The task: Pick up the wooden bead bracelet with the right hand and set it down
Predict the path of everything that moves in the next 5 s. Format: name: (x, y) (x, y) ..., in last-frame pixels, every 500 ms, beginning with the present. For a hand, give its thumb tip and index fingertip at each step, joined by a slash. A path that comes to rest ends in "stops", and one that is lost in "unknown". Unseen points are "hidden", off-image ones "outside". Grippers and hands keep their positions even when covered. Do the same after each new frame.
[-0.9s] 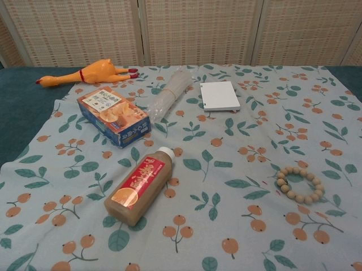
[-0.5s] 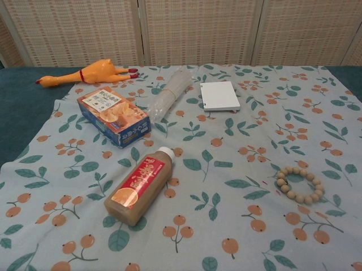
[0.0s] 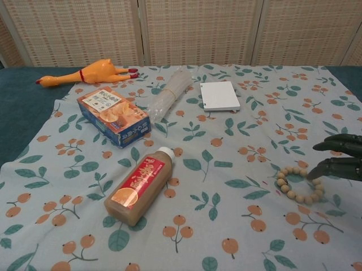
wooden bead bracelet: (300, 185) (300, 185) (311, 190) (305, 182) (298, 121) (285, 107) (269, 128) (261, 139) (261, 139) (265, 142) (253, 142)
right robot hand: (361, 216)/(308, 177) (336, 208)/(307, 190) (328, 208)/(322, 198) (303, 180)/(303, 171) (300, 107)/(300, 111) (304, 76)/(280, 92) (294, 90)/(262, 109) (277, 110)/(261, 123) (273, 117)/(259, 124) (243, 128)/(246, 122) (269, 111)/(236, 135)

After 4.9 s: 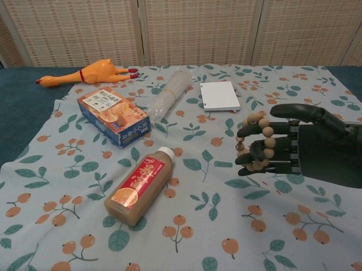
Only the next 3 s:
wooden bead bracelet: (256, 142) (241, 143) (239, 148) (252, 138) (300, 121) (359, 164) (361, 182)
right robot hand: (271, 112)/(238, 134) (260, 110)/(230, 139) (238, 139)/(238, 135) (252, 135)/(249, 126) (325, 113)/(313, 144) outside outside

